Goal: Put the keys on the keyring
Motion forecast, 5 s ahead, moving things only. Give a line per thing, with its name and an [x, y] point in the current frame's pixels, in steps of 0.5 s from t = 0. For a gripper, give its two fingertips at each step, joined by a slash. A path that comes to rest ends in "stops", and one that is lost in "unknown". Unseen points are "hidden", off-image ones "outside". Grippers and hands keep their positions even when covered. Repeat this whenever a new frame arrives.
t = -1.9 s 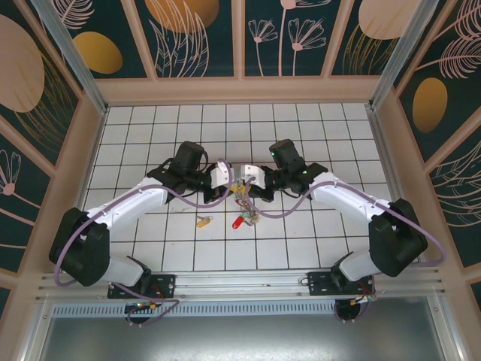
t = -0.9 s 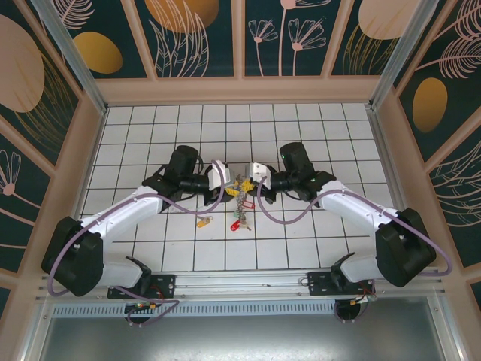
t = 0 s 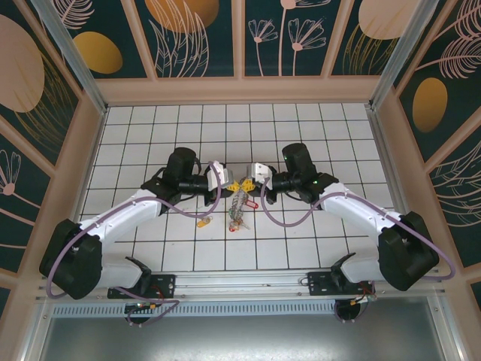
large metal keyring with tagged keys: [239, 204] [239, 203] [243, 201] [243, 201] [241, 202] [241, 202] [242, 202] [243, 201] [243, 201] [240, 196] [232, 189]
robot's left gripper: [238, 187]/[238, 188] [239, 187]/[239, 189] [240, 185]/[241, 189] [243, 185]/[243, 186] [239, 187]/[239, 188] [239, 189]/[239, 190] [239, 187]/[239, 191] [240, 184]/[240, 192] [242, 184]/[242, 189] [242, 187]/[242, 187] [231, 177]/[231, 177]
robot's right gripper: [242, 188]/[242, 188] [243, 188]/[243, 188] [246, 187]/[246, 187] [245, 186]/[245, 186] [245, 190]/[246, 183] [244, 192]/[243, 185] [241, 191]/[241, 191] [245, 187]/[245, 187] [245, 188]/[245, 188] [244, 188]/[244, 187] [247, 186]/[248, 175]

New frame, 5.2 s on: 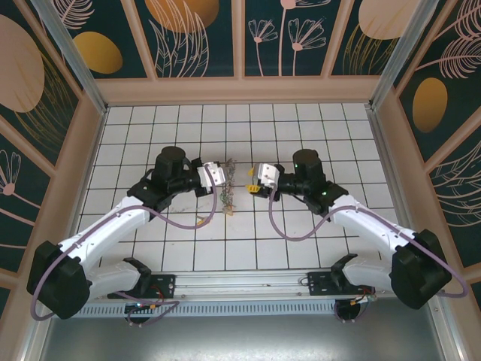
large metal keyring with tagged keys: [228, 186] [201, 173] [197, 175] [197, 175] [197, 175] [196, 175] [196, 176] [198, 176] [212, 183] [228, 197] [227, 194]
key with yellow tag: [204, 221] [204, 221] [204, 221] [204, 221] [204, 221] [204, 221] [205, 221] [213, 222] [242, 189] [238, 187] [235, 184]
robot's left gripper: [225, 171]/[226, 172] [193, 153]/[193, 154] [181, 165]/[182, 165] [182, 163]/[182, 163] [182, 163]/[183, 163] [183, 163]/[183, 164] [183, 163]/[183, 164] [190, 165]/[190, 166] [200, 169]/[201, 170] [218, 181]/[219, 181] [223, 178]/[223, 178]
robot's right gripper: [246, 185]/[248, 175] [225, 215]/[226, 206] [216, 225]/[218, 214] [212, 220]/[213, 210] [211, 220]/[211, 214] [213, 221]/[213, 217] [211, 219]/[211, 219] [216, 218]/[216, 218] [241, 185]/[241, 185] [239, 184]/[240, 184] [235, 184]/[235, 183]

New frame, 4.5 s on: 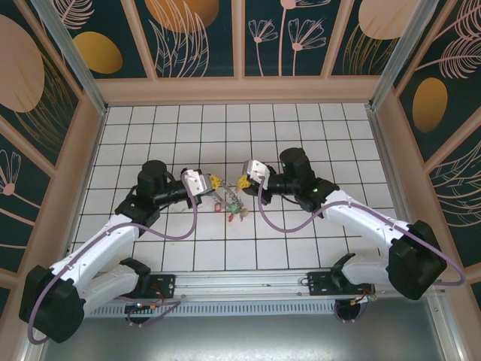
large metal keyring with tagged keys: [228, 197] [227, 194] [227, 192] [226, 189] [227, 189] [228, 189] [228, 187] [225, 185] [225, 186] [230, 187] [232, 189]
key with yellow tag: [238, 187] [235, 184] [232, 182] [229, 180] [228, 179] [227, 178] [227, 176] [228, 174] [229, 174] [232, 176] [235, 177]
robot's left gripper: [218, 181]/[219, 181] [223, 178]/[223, 178] [224, 178]/[225, 179] [224, 178]/[224, 178] [224, 177]/[224, 177] [223, 174]/[223, 174] [223, 173]/[224, 173] [223, 170]/[223, 171] [224, 171]/[224, 172] stops
robot's right gripper: [239, 184]/[239, 184] [235, 184]/[235, 184] [232, 179]/[232, 179] [230, 177]/[230, 177] [229, 174]/[229, 174] [229, 174]/[229, 174] [230, 172]/[230, 172] [231, 169]/[231, 169] [231, 171]/[231, 171] [233, 175]/[234, 172] [239, 176]/[241, 170]

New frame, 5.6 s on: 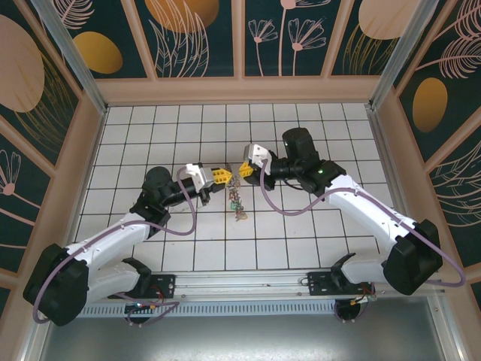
large metal keyring with tagged keys: [234, 191] [234, 192] [234, 192] [234, 192] [233, 191] [235, 192] [238, 194] [241, 195] [241, 198] [241, 201] [240, 203]
key with yellow tag: [238, 178] [238, 180] [238, 182] [238, 182] [237, 182] [238, 182] [239, 184] [240, 185] [241, 189] [242, 194] [242, 197]
robot's left gripper: [231, 175]/[231, 176] [231, 174]/[231, 174] [232, 175]/[232, 175] [233, 175]/[233, 176] [234, 173]/[234, 174] [235, 175]/[236, 175] [236, 177]/[236, 178] [237, 178]/[237, 179] [237, 179]/[237, 179] [237, 174]/[239, 183] [238, 186]/[239, 192]
robot's right gripper: [240, 174]/[240, 171] [240, 177]/[241, 171] [244, 182]/[245, 176] [242, 178]/[242, 178] [237, 179]/[237, 179] [240, 178]/[240, 177] [250, 181]/[250, 171] [245, 184]/[245, 175] [240, 183]/[240, 182] [244, 183]/[244, 182] [246, 191]/[246, 190]

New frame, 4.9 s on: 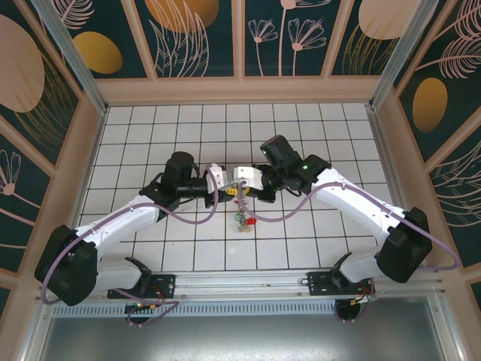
key with yellow tag: [242, 197] [242, 197] [246, 189] [249, 188] [249, 189] [248, 192] [246, 195] [247, 192] [247, 190] [247, 191] [252, 192]
robot's right gripper: [245, 191]/[245, 190] [244, 190]/[244, 190] [249, 188]/[249, 181] [251, 187]/[251, 177] [252, 192]/[252, 182] [251, 191]/[251, 186] [246, 191]/[245, 190] [246, 193]/[246, 188] [250, 190]/[250, 180] [246, 187]/[246, 184] [251, 186]/[251, 186]

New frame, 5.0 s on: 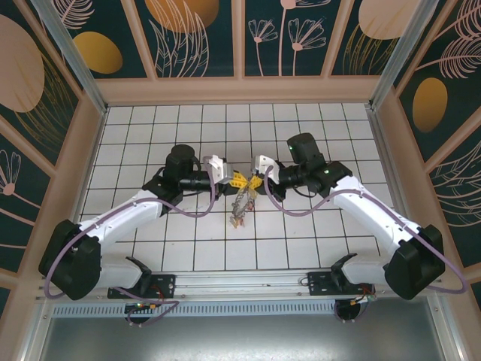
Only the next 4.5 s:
robot's right gripper: [250, 186]/[250, 186] [251, 188]/[251, 188] [251, 188]/[251, 188] [250, 189]/[250, 189] [252, 189]/[252, 185] [251, 190]/[252, 184] [251, 187]/[251, 186] [251, 189]/[251, 185] [260, 187]/[261, 179] [258, 190]/[259, 181]

